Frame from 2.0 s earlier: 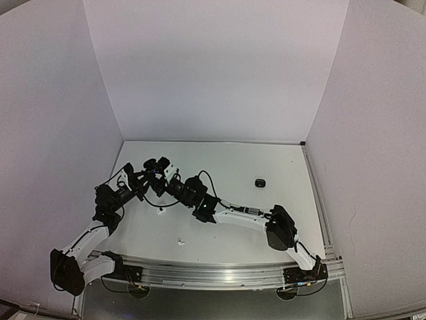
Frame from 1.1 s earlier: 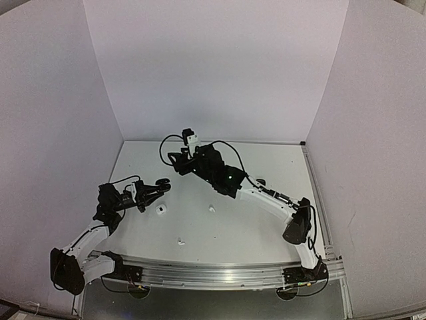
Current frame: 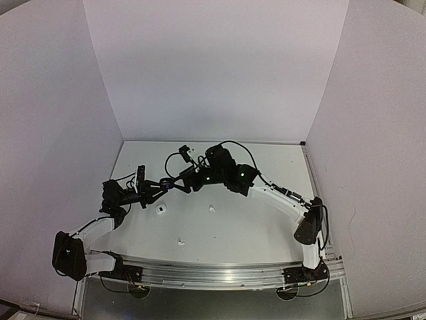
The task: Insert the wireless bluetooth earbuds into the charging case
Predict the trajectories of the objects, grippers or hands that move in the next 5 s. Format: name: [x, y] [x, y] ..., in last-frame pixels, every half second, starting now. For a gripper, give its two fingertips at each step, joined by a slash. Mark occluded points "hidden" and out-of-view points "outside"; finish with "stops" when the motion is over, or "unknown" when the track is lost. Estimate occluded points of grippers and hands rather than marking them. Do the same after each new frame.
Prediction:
black charging case with blue light: [167, 183] [167, 184] [167, 184] [192, 182] [216, 182] [239, 181] [241, 182] stops
left gripper: [164, 185]/[168, 191] [164, 185]/[168, 192] [164, 185]/[168, 192] [165, 182]/[170, 196] [165, 185]/[172, 196] [165, 187]/[174, 197] [165, 186]/[174, 196] [165, 186]/[174, 195] [165, 187]/[174, 196] [163, 191]/[172, 202] [157, 201]/[165, 215]
right gripper: [172, 179]/[173, 186] [168, 181]/[170, 188] [166, 181]/[168, 188] [195, 179]/[196, 185] [218, 178]/[219, 184] [240, 178]/[242, 183] [242, 178]/[243, 184] [243, 179]/[244, 184] [241, 178]/[246, 182] [236, 174]/[247, 176] [232, 159]/[243, 164]

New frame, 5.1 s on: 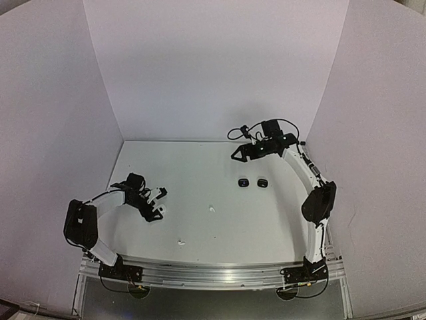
white charging case: [161, 209] [161, 209] [162, 207] [165, 203] [169, 203] [170, 202] [171, 201] [174, 196] [176, 185] [175, 182] [173, 182]
left gripper: [156, 203]/[163, 217] [159, 204]/[164, 217] [161, 202]/[165, 211] [164, 200]/[167, 207] [169, 199]/[170, 207] [169, 199]/[170, 208] [168, 197]/[171, 208] [167, 191]/[171, 208] [169, 183]/[170, 196] [169, 180]/[171, 191] [168, 181]/[171, 190]
right gripper: [231, 157]/[242, 161] [235, 172]/[246, 176] [227, 174]/[238, 179] [201, 183]/[210, 187] [172, 196]/[178, 200] [169, 198]/[174, 203] [170, 198]/[172, 205] [174, 194]/[175, 200] [179, 181]/[177, 189] [180, 177]/[175, 186] [178, 178]/[173, 187]

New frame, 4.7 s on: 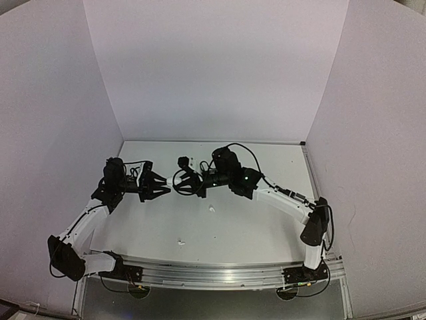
white charging case: [174, 182] [172, 183] [173, 187] [173, 190] [172, 193] stops
left gripper: [168, 181]/[171, 190] [168, 181]/[171, 189] [168, 185]/[172, 193] [167, 188]/[171, 196] [166, 191]/[170, 199] stops
right gripper: [179, 177]/[174, 187] [177, 178]/[172, 187] [174, 176]/[171, 191] [174, 180]/[171, 193] [176, 178]/[171, 190] [177, 177]/[172, 188] [177, 178]/[172, 188] [176, 180]/[173, 188] [175, 182]/[174, 188] stops

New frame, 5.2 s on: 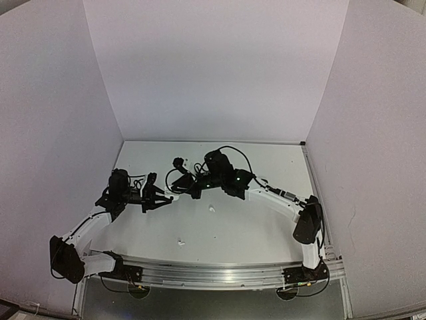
white earbud: [212, 209] [212, 209] [212, 209] [212, 209] [212, 209] [212, 209] hidden hidden hidden [202, 162] [189, 172]
right gripper: [172, 183]/[171, 189] [172, 183]/[170, 190] [172, 180]/[168, 189] [184, 189]/[183, 196] [200, 200]/[203, 205] [207, 206]/[212, 210] [208, 207]/[212, 211] [209, 207]/[212, 210] [207, 190]/[210, 194] [202, 159]/[202, 164] [189, 169]/[189, 174]

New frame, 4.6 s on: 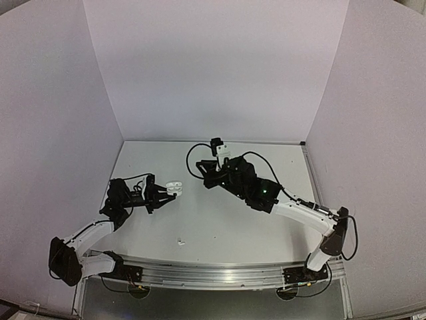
white earbud: [196, 165] [186, 174] [176, 184] [172, 189] stops
right gripper: [196, 163]/[197, 167] [187, 171]/[186, 177] [177, 180]/[175, 187] [173, 185]/[171, 192] stops

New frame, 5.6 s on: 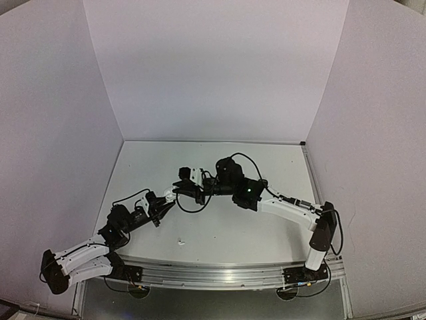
white charging case: [170, 194] [170, 194] [170, 194] [170, 195] [169, 194] [168, 194] [154, 184] [144, 178] stops
white earbud: [172, 189] [172, 190] [172, 191] [172, 192] [171, 193] [170, 193] [155, 182] [146, 177] stops
left gripper: [167, 197]/[175, 202] [167, 197]/[175, 202] [166, 197]/[175, 202] [166, 197]/[175, 202] [166, 196]/[174, 202] [166, 196]/[174, 201] [152, 187]/[159, 189] [143, 183]/[150, 183] stops
right gripper: [172, 184]/[172, 191] [172, 185]/[172, 192] [172, 186]/[172, 193] [172, 187]/[172, 195] [171, 187]/[172, 197] [170, 181]/[170, 196] [174, 204]/[178, 213] [176, 227]/[182, 233] [175, 240]/[180, 245] [175, 243]/[180, 248] [176, 244]/[180, 249]

